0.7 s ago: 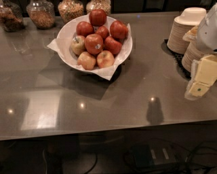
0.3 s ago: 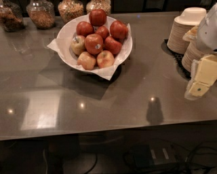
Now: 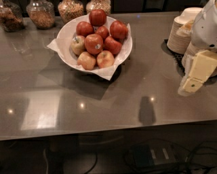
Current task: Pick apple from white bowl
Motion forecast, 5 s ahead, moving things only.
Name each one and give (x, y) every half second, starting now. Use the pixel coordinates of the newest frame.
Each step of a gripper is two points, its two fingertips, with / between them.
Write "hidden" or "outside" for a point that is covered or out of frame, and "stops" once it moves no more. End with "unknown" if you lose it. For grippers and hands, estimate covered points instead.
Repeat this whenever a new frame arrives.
robot gripper: (182, 93)/(178, 33) (163, 83)/(163, 23) (141, 73)/(145, 16) (120, 64)/(126, 11) (105, 57)/(112, 6) (103, 55)/(110, 8) (100, 53)/(107, 10) (96, 50)/(102, 17) (95, 52)/(100, 24) (95, 56)/(100, 29) (93, 56)/(97, 30)

